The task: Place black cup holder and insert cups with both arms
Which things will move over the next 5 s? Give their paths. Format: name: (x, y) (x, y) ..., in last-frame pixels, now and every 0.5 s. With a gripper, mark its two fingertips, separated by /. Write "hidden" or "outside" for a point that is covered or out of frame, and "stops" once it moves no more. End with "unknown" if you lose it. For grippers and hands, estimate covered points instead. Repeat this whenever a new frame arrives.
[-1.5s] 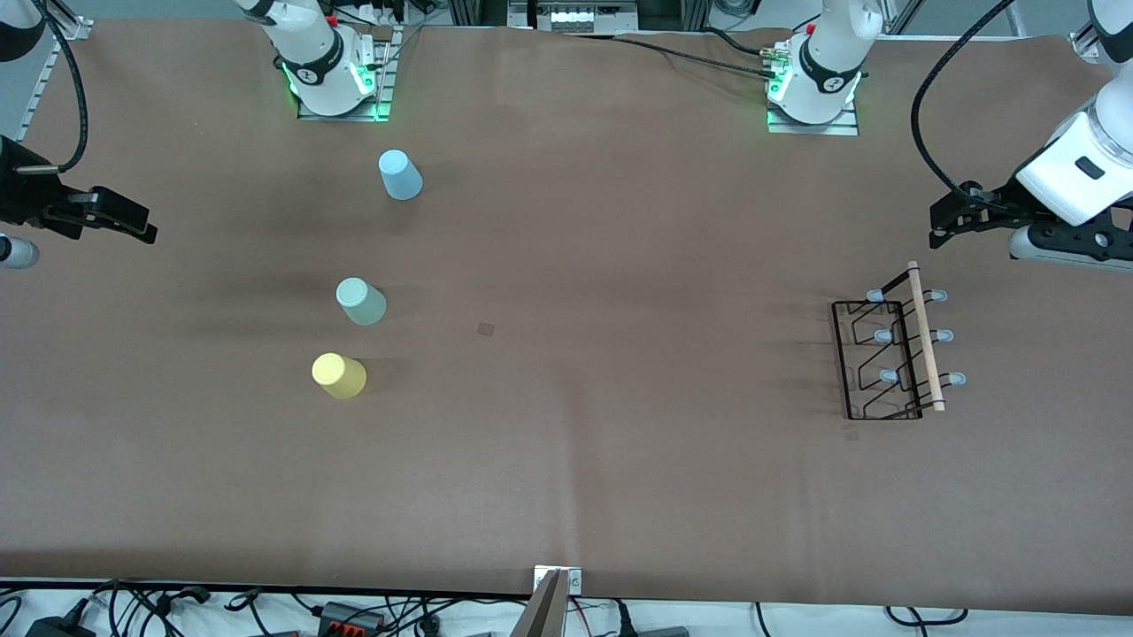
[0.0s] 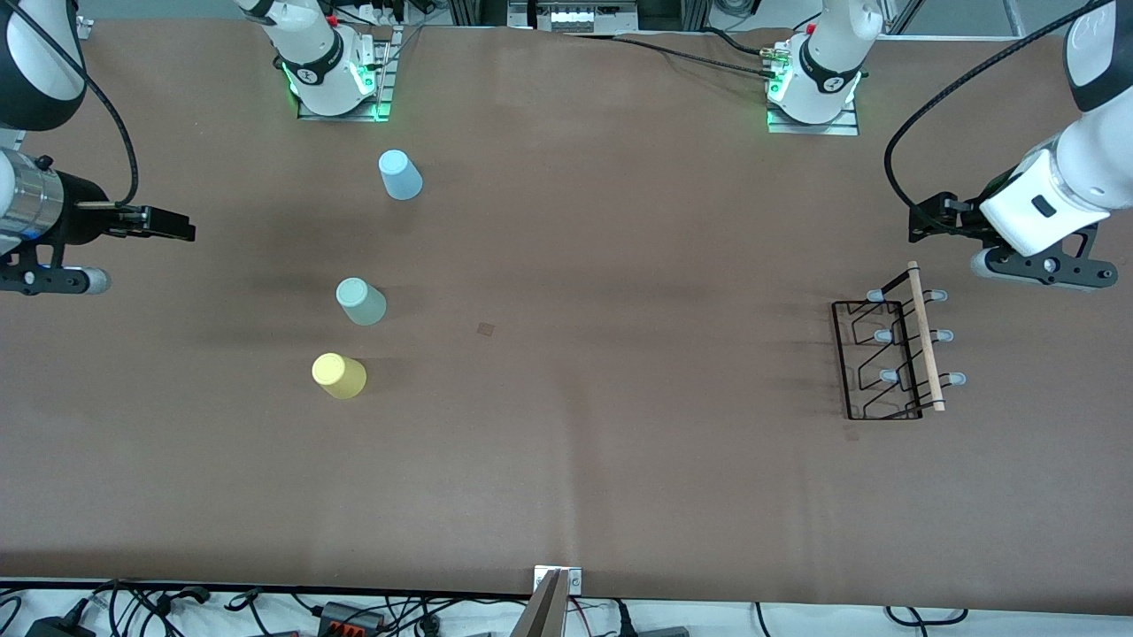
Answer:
black wire cup holder with wooden handle: (892, 350) (892, 350) (892, 350) (892, 350) (894, 350) (897, 354) (840, 333) (727, 313) (638, 299) (588, 293) (586, 296)
robot's left gripper: (913, 236)/(981, 246) (918, 290)/(980, 295) (908, 331)/(966, 334) (908, 338)/(953, 340) (918, 343)/(930, 344) (922, 345)/(932, 345) (875, 327)/(885, 328) (708, 290)/(718, 291) (601, 271)/(610, 271) (581, 280)/(590, 280) (590, 288)/(624, 286)
robot's right gripper: (128, 230)/(191, 233) (138, 226)/(200, 229) (152, 236)/(213, 237) (163, 230)/(223, 231) (167, 229)/(227, 230) (192, 234)/(250, 233) (253, 260)/(306, 263) (296, 287)/(344, 289) (314, 301)/(360, 302) (322, 299)/(368, 300) (333, 301)/(377, 301)

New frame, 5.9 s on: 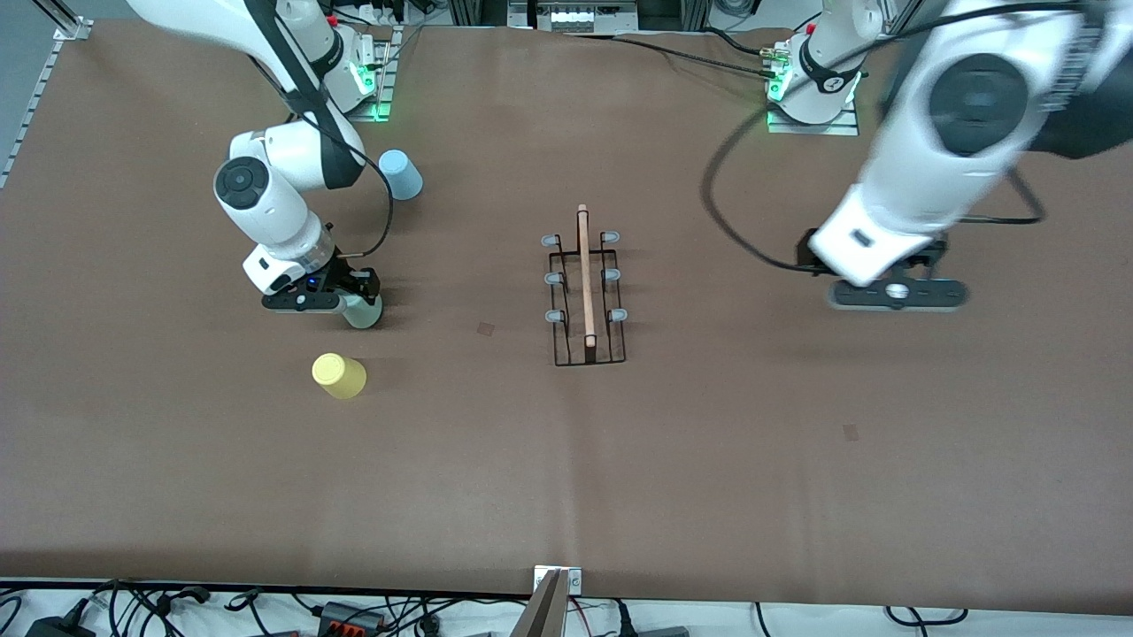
pale green cup: (359, 306) (410, 262) (485, 236) (546, 228) (548, 231) (549, 245) stops
robot's left gripper: (817, 268)/(889, 269) (924, 235)/(994, 245) (940, 236)/(1012, 245) (949, 229)/(1022, 238) stops
robot's right gripper: (337, 301)/(369, 301) (366, 254)/(401, 258) (479, 214)/(512, 227) (532, 217)/(563, 233) (534, 218)/(564, 234) (524, 217)/(566, 241) (397, 268)/(448, 285) (278, 333)/(331, 334) (302, 364)/(351, 360) (303, 369)/(351, 364) (310, 375)/(357, 371)

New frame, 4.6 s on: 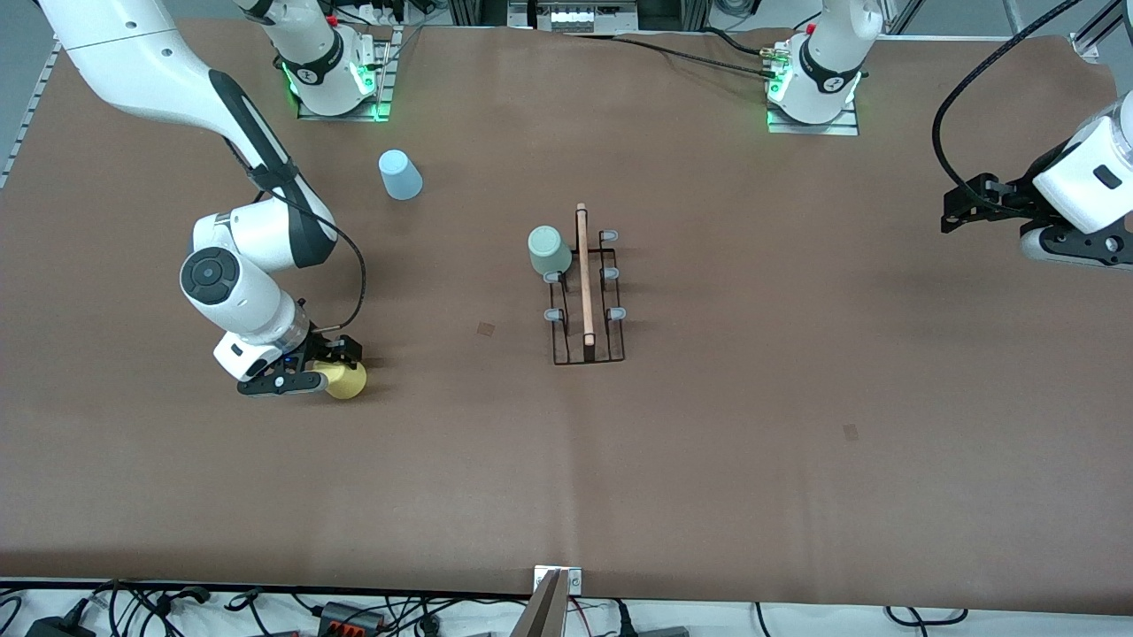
yellow cup: (338, 375) (340, 375) (341, 372) (383, 357) (451, 336) (518, 315) (545, 310) (557, 318) stops
robot's right gripper: (304, 370)/(352, 366) (310, 376)/(357, 371) (317, 378)/(351, 374) (380, 323)/(416, 330) (485, 292)/(519, 306) (507, 301)/(539, 316) (524, 296)/(557, 310) (530, 299)/(570, 314) (398, 311)/(447, 337) (205, 268)/(264, 290) outside/(71, 242)

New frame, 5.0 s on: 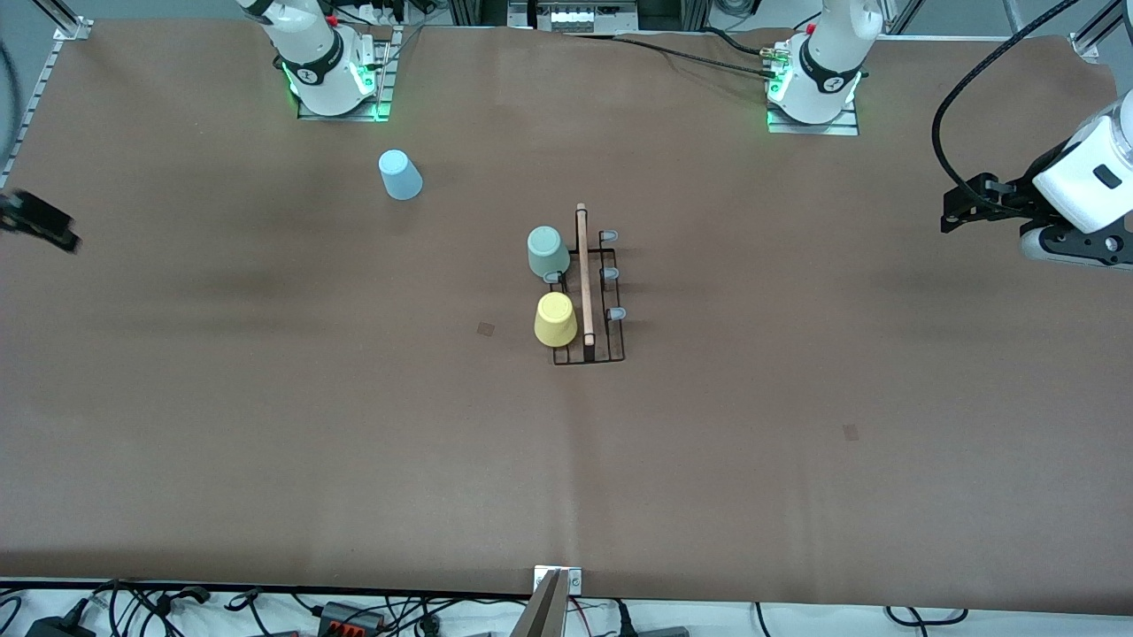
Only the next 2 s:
robot's right gripper: (1, 238)/(76, 247) outside/(73, 211) (40, 245)/(109, 248) (40, 252)/(108, 256) (27, 241)/(98, 246)

